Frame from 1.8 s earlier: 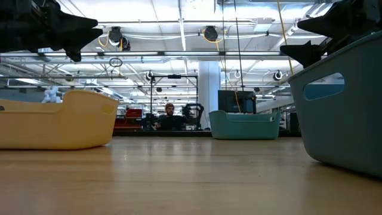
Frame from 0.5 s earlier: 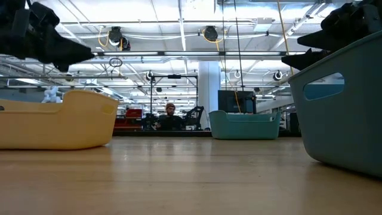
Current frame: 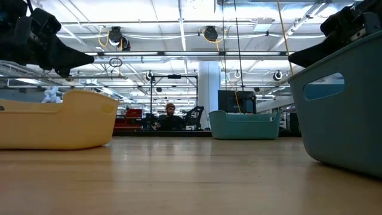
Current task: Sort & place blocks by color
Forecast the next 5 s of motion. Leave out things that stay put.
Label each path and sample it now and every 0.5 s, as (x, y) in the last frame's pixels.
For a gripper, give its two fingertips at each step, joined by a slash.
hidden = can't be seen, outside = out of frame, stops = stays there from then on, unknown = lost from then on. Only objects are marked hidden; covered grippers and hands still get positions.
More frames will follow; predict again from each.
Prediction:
robot's left gripper: (93, 60)/(93, 60) (95, 53)/(95, 53) (93, 52)/(93, 52) (92, 53)/(92, 52) stops
robot's right gripper: (292, 66)/(291, 67) (292, 70)/(292, 70) (293, 74)/(293, 74) (293, 72)/(293, 72) (294, 67)/(294, 67) (301, 61)/(301, 61) stops

